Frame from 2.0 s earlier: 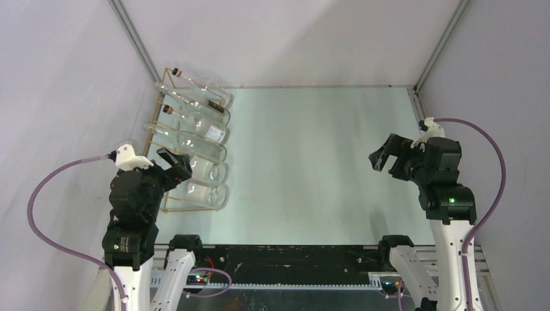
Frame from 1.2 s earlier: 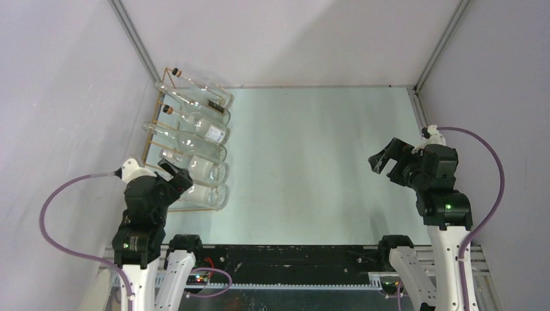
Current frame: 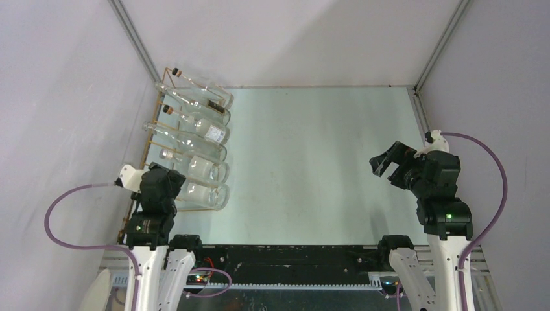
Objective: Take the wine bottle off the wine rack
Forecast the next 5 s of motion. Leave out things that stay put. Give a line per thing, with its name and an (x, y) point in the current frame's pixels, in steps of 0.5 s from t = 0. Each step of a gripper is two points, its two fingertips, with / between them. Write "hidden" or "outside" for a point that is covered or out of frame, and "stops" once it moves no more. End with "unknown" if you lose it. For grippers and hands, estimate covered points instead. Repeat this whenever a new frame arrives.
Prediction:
round clear glass bottle: (199, 194) (199, 194) (199, 194) (199, 194) (199, 194) (200, 194) (201, 194) (203, 192) (207, 190) (213, 189) (220, 184)
robot's left gripper: (164, 188)/(175, 172) (163, 187)/(172, 172) (164, 185)/(172, 172) (164, 184)/(169, 175) (164, 183)/(169, 175) (165, 183)/(169, 175) (165, 185)/(169, 177) (172, 180)/(178, 173) (184, 175)/(191, 171) (197, 170)/(205, 168) (205, 160)/(212, 160)

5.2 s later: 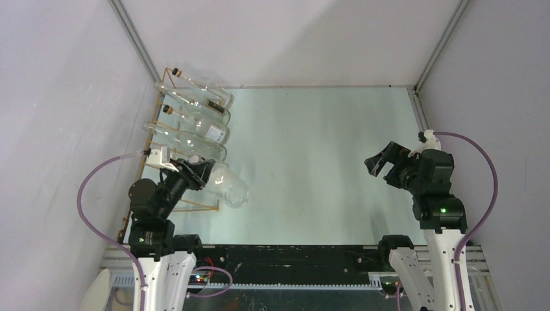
round clear glass bottle: (223, 182) (241, 184) (267, 185) (278, 180) (285, 184) stops
robot's left gripper: (206, 158)/(213, 159) (230, 164)/(238, 165) (260, 159)/(268, 163) (276, 154)/(284, 157) (286, 162)/(293, 166) (287, 164)/(296, 169) (277, 155)/(298, 165) (236, 122)/(263, 123) (186, 151)/(213, 146) (179, 163)/(206, 158) (180, 166)/(207, 161)
robot's right gripper: (367, 160)/(389, 170) (366, 160)/(388, 170) (367, 160)/(389, 170) (368, 161)/(390, 171) (369, 162)/(391, 171) (368, 162)/(391, 170) (367, 162)/(389, 170) (358, 163)/(378, 171) (298, 166)/(321, 158) (279, 163)/(303, 152) (277, 166)/(298, 156)

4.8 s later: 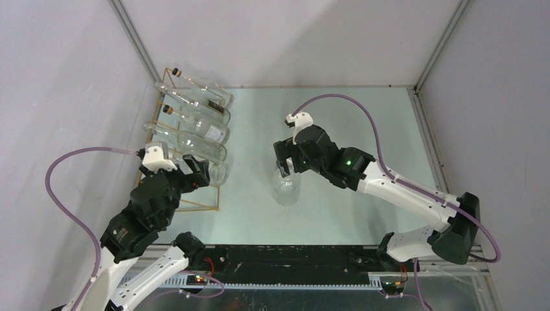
round clear glass bottle: (286, 183) (286, 183) (286, 183) (298, 174) (348, 141) (360, 136) stops
robot's left gripper: (180, 165)/(207, 160) (180, 166)/(207, 161) (175, 168)/(203, 162) (171, 169)/(199, 163) (166, 174)/(195, 167) (167, 175)/(196, 168) (166, 177)/(194, 170) (167, 177)/(195, 170) (161, 170)/(189, 161) (162, 171)/(189, 159) (169, 169)/(189, 152)
robot's right gripper: (278, 163)/(301, 152) (277, 168)/(295, 159) (280, 168)/(289, 164) (288, 160)/(296, 156) (353, 120)/(362, 120) (370, 114)/(379, 115) (369, 114)/(377, 115) (367, 101)/(383, 103) (378, 77)/(397, 81) (317, 144)/(335, 140) (333, 172)/(351, 168)

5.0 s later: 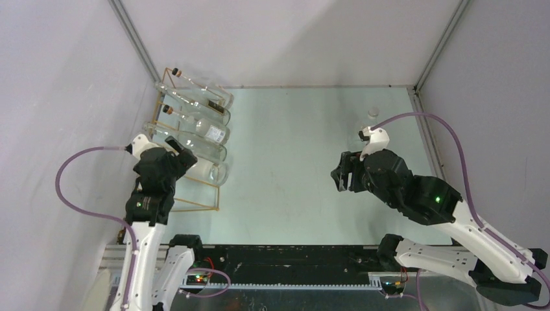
round clear glass bottle: (201, 168) (201, 168) (201, 168) (201, 168) (201, 168) (202, 168) (203, 167) (206, 166) (217, 166) (249, 160) (283, 168)
robot's left gripper: (169, 168)/(189, 151) (171, 161)/(186, 144) (168, 159)/(179, 144) (170, 157)/(174, 150) (170, 157)/(175, 150) (171, 160)/(176, 153) (173, 160)/(179, 153) (183, 153)/(191, 148) (200, 149)/(209, 146) (237, 138)/(246, 137) (287, 144)/(296, 145)
robot's right gripper: (333, 172)/(352, 169) (342, 173)/(361, 170) (346, 173)/(366, 169) (347, 172)/(368, 169) (344, 171)/(364, 167) (338, 164)/(358, 161) (337, 165)/(357, 162) (340, 167)/(361, 164) (353, 163)/(374, 161) (364, 162)/(386, 161) (370, 165)/(391, 164)

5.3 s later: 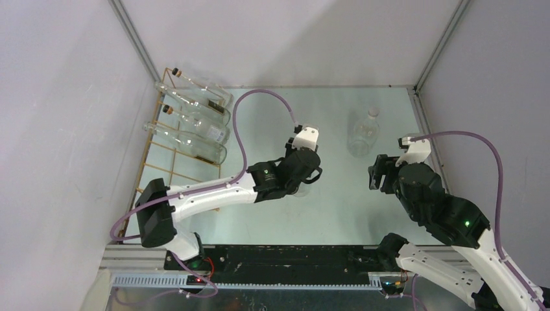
round clear glass bottle: (301, 174) (302, 179) (302, 179) (302, 179) (302, 179) (302, 179) (302, 179) (309, 179) (331, 174) (370, 164) (378, 160)
robot's left gripper: (299, 153)/(308, 155) (301, 159)/(310, 161) (301, 156)/(316, 160) (293, 143)/(313, 147) (216, 136)/(239, 131) (192, 163)/(214, 157) (194, 168)/(215, 162) stops
robot's right gripper: (370, 167)/(392, 166) (367, 169)/(389, 168) (366, 170)/(388, 169) (361, 170)/(384, 167) (318, 163)/(340, 154) (292, 159)/(313, 150) (292, 164)/(308, 157) (297, 163)/(306, 159) (331, 156)/(340, 154) (381, 143)/(391, 145) (384, 140)/(393, 142)

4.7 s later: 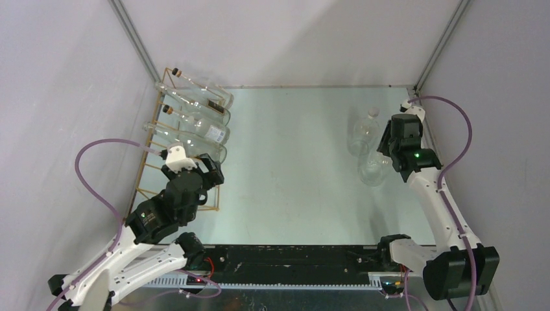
robot's left gripper: (194, 168)/(218, 162) (193, 169)/(217, 162) (194, 171)/(218, 165) (192, 172)/(216, 165) (167, 155)/(190, 140) (162, 141)/(181, 124) (164, 136)/(179, 120) (161, 137)/(174, 121) (163, 138)/(174, 124) (162, 138)/(172, 127) (162, 136)/(169, 127)
robot's right gripper: (385, 143)/(394, 146) (385, 136)/(394, 139) (382, 127)/(396, 131) (391, 112)/(411, 119) (353, 117)/(374, 116) (327, 167)/(344, 161) (335, 167)/(354, 162) (339, 166)/(357, 162) (339, 168)/(358, 163) (342, 169)/(361, 164) (343, 169)/(363, 165)

